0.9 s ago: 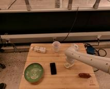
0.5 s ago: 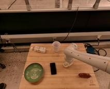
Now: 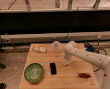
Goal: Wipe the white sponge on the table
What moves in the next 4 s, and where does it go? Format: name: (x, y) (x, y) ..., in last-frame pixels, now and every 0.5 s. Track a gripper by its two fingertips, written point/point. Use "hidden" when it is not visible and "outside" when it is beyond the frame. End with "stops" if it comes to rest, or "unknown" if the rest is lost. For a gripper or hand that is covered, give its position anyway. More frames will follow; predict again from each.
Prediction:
white sponge: (67, 62) (70, 62) (72, 62) (74, 62) (72, 65) (66, 63) (66, 60) (68, 58) (73, 60)
robot's right gripper: (66, 61)/(65, 61) (67, 58)/(66, 58) (72, 58)/(71, 58) (74, 62)/(74, 61) (71, 64)/(71, 63) (65, 63)/(64, 63) (63, 59)/(62, 58) (67, 56)/(66, 56) (73, 58)/(72, 58)

